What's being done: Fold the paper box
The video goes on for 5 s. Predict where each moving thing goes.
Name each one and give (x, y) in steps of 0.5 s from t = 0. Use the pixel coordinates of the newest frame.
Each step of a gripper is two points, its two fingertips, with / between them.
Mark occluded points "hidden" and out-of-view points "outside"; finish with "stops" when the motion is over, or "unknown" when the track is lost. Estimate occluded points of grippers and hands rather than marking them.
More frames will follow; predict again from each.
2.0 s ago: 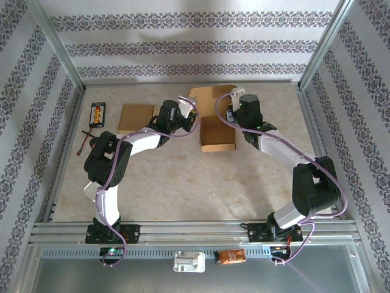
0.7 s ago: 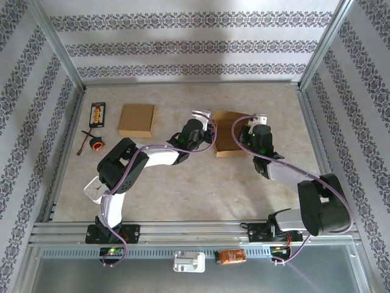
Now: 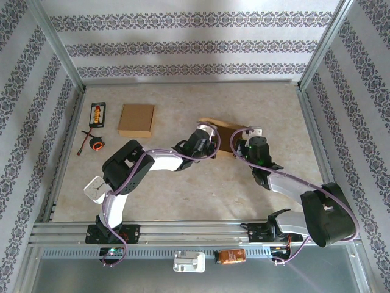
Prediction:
brown cardboard box: (224, 139) (220, 143) (219, 144) (219, 144) (219, 144) (220, 144) (222, 144) (222, 144) (223, 144) (220, 143) (218, 143)
robot's left gripper: (217, 143)/(217, 143) (214, 150)/(217, 151) (213, 149)/(217, 151) (191, 98)/(196, 98) (201, 133)/(203, 133) (202, 138)/(204, 138) (200, 138)/(208, 137) (207, 143)/(212, 141) (205, 144)/(209, 143) (199, 138)/(208, 138) (197, 143)/(205, 142)
robot's right gripper: (239, 140)/(240, 140) (237, 146)/(245, 147) (241, 147)/(256, 148) (240, 118)/(252, 127) (236, 141)/(243, 146) (235, 147)/(243, 150) (237, 139)/(246, 143) (235, 140)/(244, 145) (233, 142)/(241, 146) (232, 139)/(246, 146) (229, 143)/(235, 147)

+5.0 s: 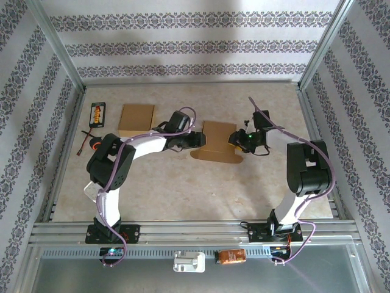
brown cardboard box: (218, 143) (216, 140) (218, 139) (216, 132) (207, 127) (193, 126) (193, 131) (197, 139) (201, 147) stops
robot's left gripper: (196, 143)/(205, 142) (192, 136)/(202, 129) (201, 139)/(208, 132) (209, 137)/(213, 131) (192, 131)/(197, 123) (183, 136)/(187, 127) (184, 134)/(187, 124) (150, 101)/(157, 94) (158, 118)/(169, 128) (157, 129)/(168, 139) (160, 129)/(170, 136)
robot's right gripper: (230, 143)/(235, 147) (231, 142)/(233, 145) (232, 142)/(233, 144) (234, 140)/(238, 145) (206, 152)/(220, 132) (201, 146)/(204, 127) (200, 138)/(201, 131) (210, 136)/(210, 128) (204, 150)/(203, 143) (202, 150)/(202, 139) (200, 138)/(204, 120)

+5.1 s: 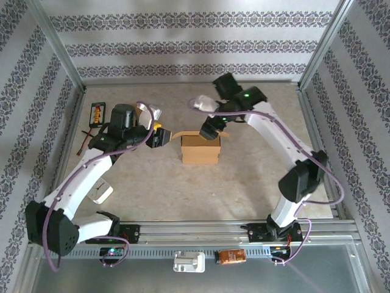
robot's left gripper: (162, 127)/(171, 133) (173, 132)/(180, 136) (174, 134)/(179, 138) (174, 136)/(179, 138) (175, 136)/(176, 137) (178, 134)/(178, 134) (179, 135)/(179, 135) (179, 135)/(179, 135) (179, 136)/(179, 136) (179, 142)/(179, 142) (177, 139)/(181, 139)
robot's right gripper: (203, 133)/(211, 117) (221, 140)/(232, 137) (220, 136)/(229, 133) (221, 136)/(226, 134) (222, 136)/(223, 135) (220, 135)/(220, 135) (219, 135)/(219, 135) (217, 134)/(217, 134) (216, 133)/(216, 133) (215, 138)/(217, 138) (212, 140)/(221, 141)

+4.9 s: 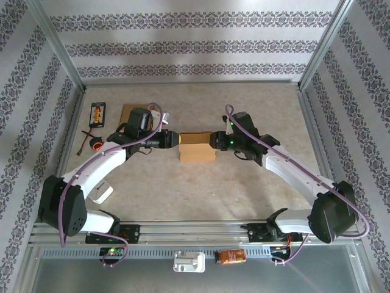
brown cardboard box: (197, 146) (198, 147) (198, 148) (197, 150) (197, 151) (199, 151) (201, 151) (205, 157) (206, 159) (205, 158) (207, 174)
robot's left gripper: (178, 139)/(181, 140) (169, 130)/(173, 128) (177, 133)/(180, 131) (177, 141)/(179, 139) (169, 141)/(172, 137) (179, 146)/(181, 142) (185, 150)/(187, 147) (182, 152)/(190, 148) (182, 155)/(192, 150) (187, 157)/(189, 156) (173, 180)/(183, 177)
robot's right gripper: (211, 140)/(219, 140) (224, 130)/(233, 134) (215, 132)/(218, 134) (214, 133)/(215, 134) (214, 133)/(215, 133) (215, 132)/(216, 133) (218, 133)/(221, 133) (218, 134)/(228, 135) (221, 143)/(233, 148) (221, 147)/(225, 148) (232, 184)/(243, 189)

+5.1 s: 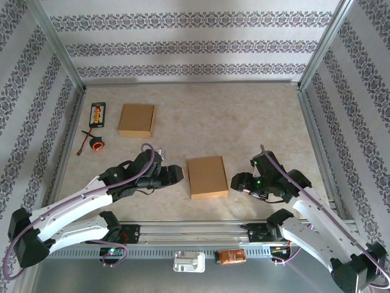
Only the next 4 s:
brown cardboard box: (207, 178) (207, 167) (205, 142) (198, 119) stops
robot's left gripper: (171, 179)/(182, 175) (189, 177)/(198, 175) (189, 128)/(193, 126) (181, 121)/(191, 114) (157, 113)/(175, 111) (106, 147)/(128, 145) (107, 144)/(125, 141) (114, 137)/(134, 136) (114, 136)/(135, 135)
robot's right gripper: (233, 186)/(247, 191) (220, 178)/(228, 181) (213, 132)/(219, 136) (201, 120)/(215, 128) (241, 107)/(259, 114) (258, 137)/(278, 140) (252, 133)/(273, 134) stops

